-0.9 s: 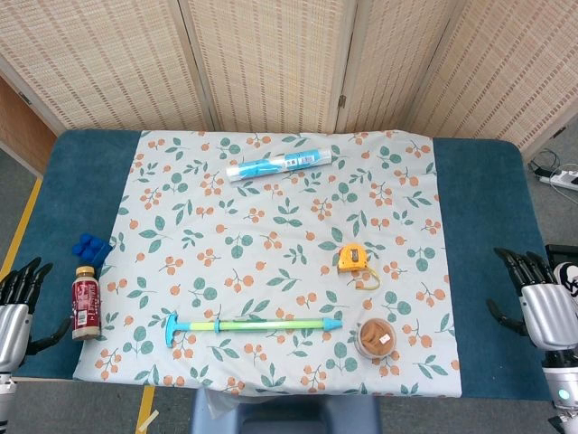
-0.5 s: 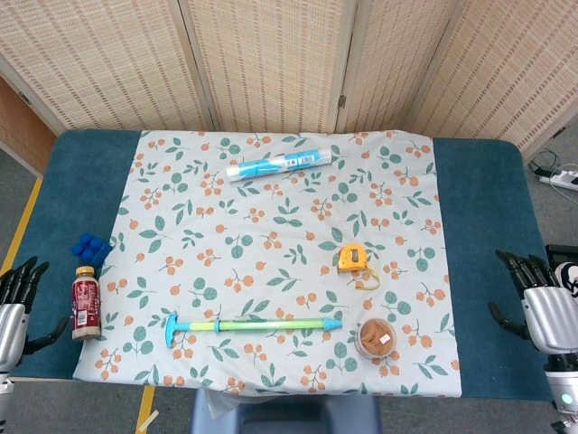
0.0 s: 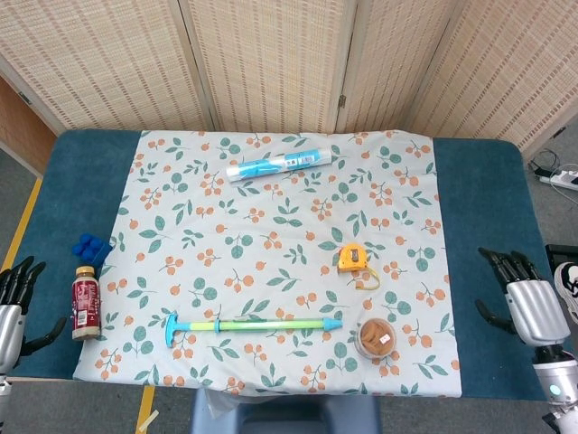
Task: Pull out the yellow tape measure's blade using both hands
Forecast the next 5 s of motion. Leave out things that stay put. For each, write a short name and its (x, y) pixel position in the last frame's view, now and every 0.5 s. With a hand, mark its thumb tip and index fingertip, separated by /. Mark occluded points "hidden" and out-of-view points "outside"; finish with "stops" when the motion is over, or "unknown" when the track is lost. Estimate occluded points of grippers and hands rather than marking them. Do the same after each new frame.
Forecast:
yellow tape measure: (352, 259) (352, 259) (352, 259) (352, 259) (349, 258) (342, 255) (309, 258) (288, 262) (276, 265) (271, 268) (268, 269)
left hand: (65, 318)/(44, 263) (61, 322)/(40, 266) (61, 323)/(39, 268) (59, 324)/(37, 268) (76, 313)/(56, 257) (125, 293)/(114, 237) (206, 283)/(210, 228) (240, 282)/(248, 228) (255, 284)/(264, 231) (263, 284)/(273, 230) (265, 284)/(273, 230)
right hand: (477, 301)/(480, 250) (405, 279)/(395, 232) (363, 270)/(346, 230) (356, 273)/(341, 239) (351, 272)/(339, 241) (340, 269)/(334, 239) (305, 273)/(303, 241) (284, 277)/(282, 244) (273, 280)/(270, 247) (268, 283)/(264, 250) (266, 286)/(261, 253)

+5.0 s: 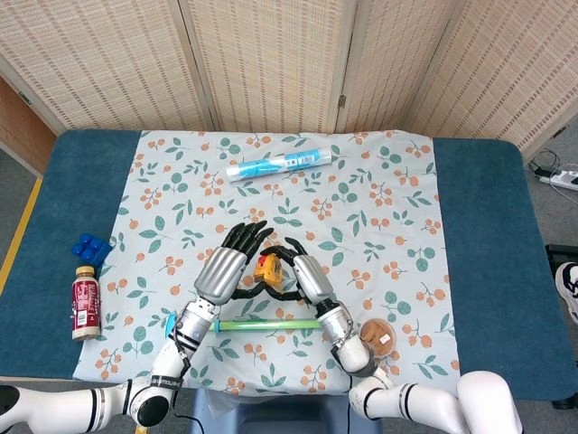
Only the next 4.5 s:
yellow tape measure: (268, 269) (268, 270) (269, 269) (270, 269) (272, 267) (272, 266) (283, 263) (313, 262) (353, 268) (376, 272)
left hand: (265, 284)/(273, 230) (264, 283)/(272, 231) (261, 279)/(269, 231) (257, 274)/(267, 238) (252, 269)/(258, 252) (251, 269)/(252, 265) (241, 262)/(241, 257) (212, 247)/(211, 241) (171, 233)/(168, 228) (146, 226)/(142, 223)
right hand: (266, 286)/(261, 253) (266, 286)/(261, 254) (266, 285)/(262, 252) (266, 284)/(263, 251) (267, 282)/(265, 249) (268, 281)/(265, 248) (279, 278)/(276, 245) (309, 277)/(305, 245) (348, 282)/(345, 250) (370, 287)/(368, 254)

